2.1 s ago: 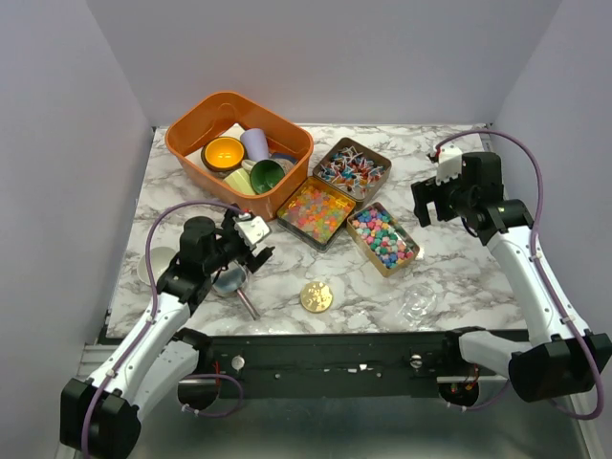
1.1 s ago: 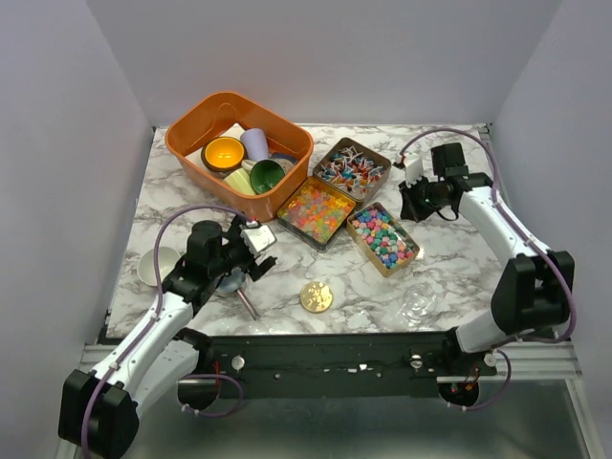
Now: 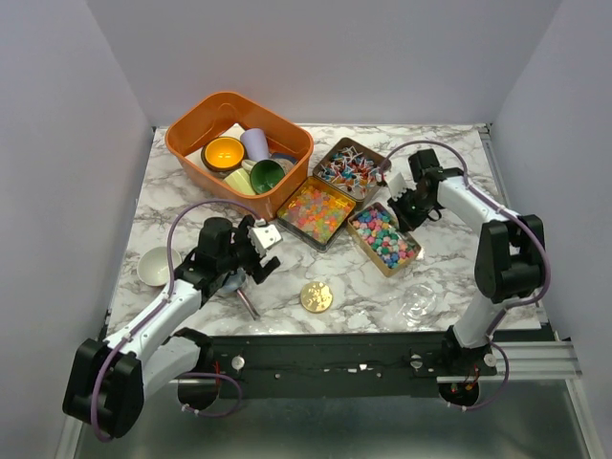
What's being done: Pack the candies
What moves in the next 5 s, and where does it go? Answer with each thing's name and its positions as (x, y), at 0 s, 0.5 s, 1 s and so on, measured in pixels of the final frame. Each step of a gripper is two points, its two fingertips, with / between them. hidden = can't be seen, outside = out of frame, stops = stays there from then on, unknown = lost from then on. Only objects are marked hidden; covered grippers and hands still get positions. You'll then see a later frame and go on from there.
tin of colorful star candies: (384, 239) (397, 231) stops
clear jar: (417, 303) (417, 303) (417, 303) (417, 303) (417, 303) (415, 304) (383, 290) (357, 278) (344, 274) stops
robot's left gripper: (264, 236)/(280, 263) (266, 234)/(283, 260) (269, 230)/(286, 257) (274, 233)/(290, 260) (273, 233)/(289, 260) (258, 229)/(278, 253) (251, 224)/(272, 247) (232, 225)/(256, 249) (230, 251)/(247, 278) (236, 276)/(237, 294) (224, 295)/(222, 303)
robot's right gripper: (403, 230)/(403, 230) (406, 204)/(406, 204) (404, 192)/(404, 192) (410, 222)/(421, 205) (423, 283)/(422, 264) (413, 292)/(410, 280) (380, 270)/(380, 270) (346, 264)/(346, 264) (350, 261)/(348, 246) (351, 246)/(352, 230) (354, 246)/(355, 230)

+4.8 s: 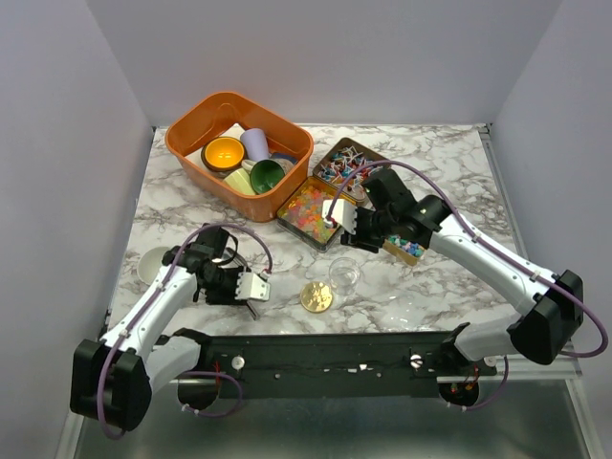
metal scoop: (233, 281) (238, 268) (260, 259) (265, 257) (265, 257) (265, 257) (265, 257) (265, 256) (286, 243) (373, 227) (419, 220)
robot's left gripper: (233, 288)/(231, 301) (228, 295)/(228, 295) (262, 280)/(262, 280) (267, 259)/(275, 274) (216, 213)/(247, 223) (168, 202)/(202, 196) (167, 205)/(202, 199) (167, 209)/(202, 202) (192, 193)/(223, 198) (298, 199)/(306, 214) (326, 223)/(331, 241)
robot's right gripper: (352, 246)/(353, 230) (354, 246)/(356, 230) (349, 239)/(352, 223) (337, 239)/(342, 220) (296, 262)/(300, 241) (288, 266)/(293, 249) (289, 271)/(293, 259) (293, 272)/(295, 266) (313, 248)/(314, 242) (418, 229)/(422, 224) (453, 251)/(456, 246)

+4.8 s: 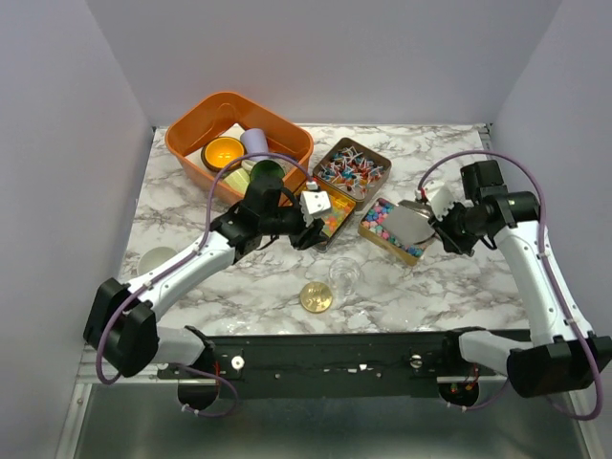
tin of colorful star candies: (395, 231) (395, 231) (395, 231) (395, 231) (395, 231) (389, 233) (385, 233) stops
metal scoop: (412, 225) (427, 216) (439, 219) (441, 230) (434, 235) (422, 239) (412, 239) (398, 236) (392, 234) stops
robot's left gripper: (324, 223)/(329, 237) (326, 221)/(332, 240) (334, 221)/(340, 238) (336, 216)/(343, 234) (336, 214)/(344, 232) (334, 216)/(342, 235) (332, 220)/(341, 238) (331, 223)/(340, 240) (328, 225)/(337, 242) (327, 218)/(335, 236) (321, 213)/(329, 232)
robot's right gripper: (447, 248)/(450, 243) (459, 220)/(463, 215) (474, 229)/(477, 224) (473, 236)/(475, 230) (466, 234)/(466, 228) (451, 243)/(453, 238) (440, 255)/(442, 250) (426, 257)/(429, 253) (418, 254)/(421, 251) stops

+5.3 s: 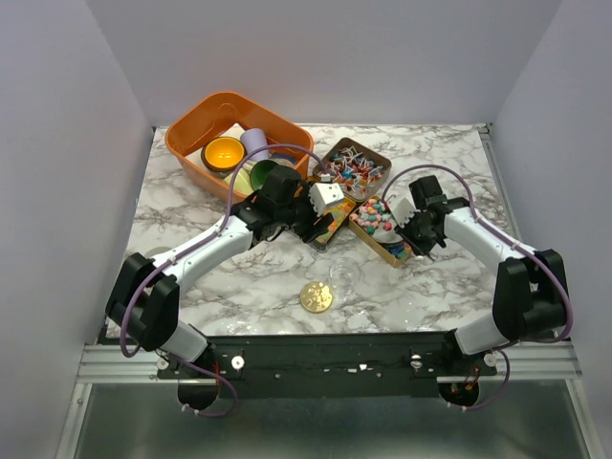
metal scoop: (389, 232) (389, 232) (388, 231) (388, 231) (388, 231) (391, 230) (396, 232) (399, 232) (391, 224) (383, 231) (377, 241)
robot's left gripper: (320, 212)/(328, 231) (319, 212)/(328, 231) (320, 211)/(329, 230) (320, 211)/(329, 230) (320, 210)/(329, 229) (319, 211)/(327, 231) (322, 204)/(330, 224) (322, 205)/(330, 225) (317, 201)/(326, 220) (282, 184)/(299, 201) (246, 182)/(268, 196)
robot's right gripper: (415, 252)/(418, 248) (409, 253)/(417, 245) (406, 250)/(415, 241) (408, 248)/(408, 248) (409, 249)/(410, 248) (411, 251)/(413, 249) (416, 250)/(418, 248) (422, 255)/(424, 253) (409, 243)/(412, 240) (418, 232)/(419, 228) (406, 243)/(406, 239)

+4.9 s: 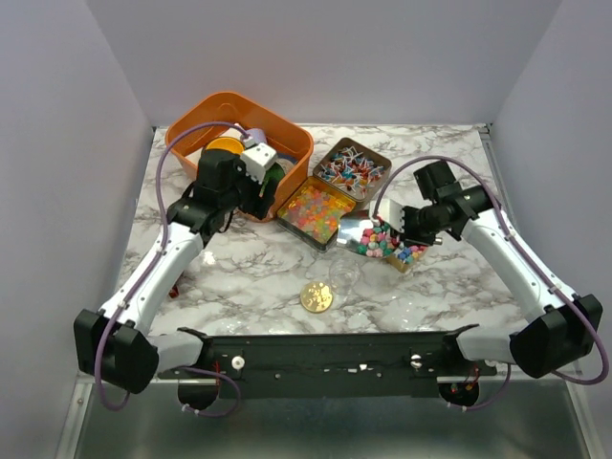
tin of colorful star candies: (391, 237) (391, 237) (391, 237) (391, 237) (391, 237) (391, 237) (391, 237) (391, 237) (393, 237) (400, 231) (407, 226)
metal scoop: (376, 237) (379, 251) (380, 255) (380, 253) (380, 253) (384, 235) (387, 212) (400, 189) (447, 169) (471, 159) (475, 158)
teal star candy: hidden hidden hidden (319, 268) (291, 277) (285, 279) (285, 279) (285, 279) (285, 279) hidden hidden
robot's left gripper: (253, 185)/(274, 200) (236, 191)/(260, 205) (232, 193)/(257, 205) (234, 189)/(258, 201) (236, 190)/(260, 202) (251, 219)/(270, 234) (281, 235)/(293, 257) (326, 215)/(330, 227) (390, 255)/(390, 255) (409, 259)/(409, 259) (420, 240)/(421, 245)
robot's right gripper: (405, 241)/(406, 237) (412, 251)/(411, 247) (413, 248)/(413, 244) (413, 248)/(412, 243) (416, 247)/(415, 243) (421, 242)/(420, 237) (422, 210)/(426, 207) (416, 214)/(419, 213) (455, 193)/(459, 194) (461, 190)/(465, 191) (467, 189)/(471, 190)

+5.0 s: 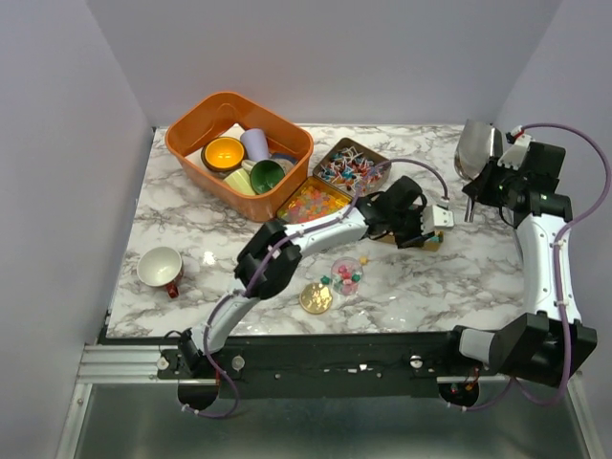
square tin of gummy candies: (317, 212) (317, 212) (317, 212) (317, 212) (317, 213) (321, 218) (330, 235) (342, 238) stops
clear jar: (346, 275) (346, 275) (346, 275) (346, 275) (346, 275) (346, 275) (347, 277) (351, 283) stops
metal scoop: (475, 158) (474, 151) (473, 150) (472, 150) (471, 152) (468, 154) (466, 155) (466, 155) (460, 155) (389, 160) (358, 186)
robot's left gripper: (420, 240)/(421, 246) (346, 202)/(354, 219) (326, 216)/(336, 229) (325, 209)/(336, 221) (333, 220)/(343, 229) (339, 235)/(339, 235) (334, 258)/(334, 258) (344, 267)/(344, 267) (337, 254)/(337, 270) (306, 173)/(321, 195) (315, 166)/(331, 175)
robot's right gripper: (467, 189)/(471, 189) (466, 180)/(470, 180) (465, 180)/(468, 181) (465, 180)/(468, 181) (463, 182)/(467, 183) (461, 185)/(465, 185) (459, 185)/(463, 185) (461, 185)/(464, 185) (458, 185)/(462, 186) (413, 178)/(415, 175) (390, 202)/(392, 197)

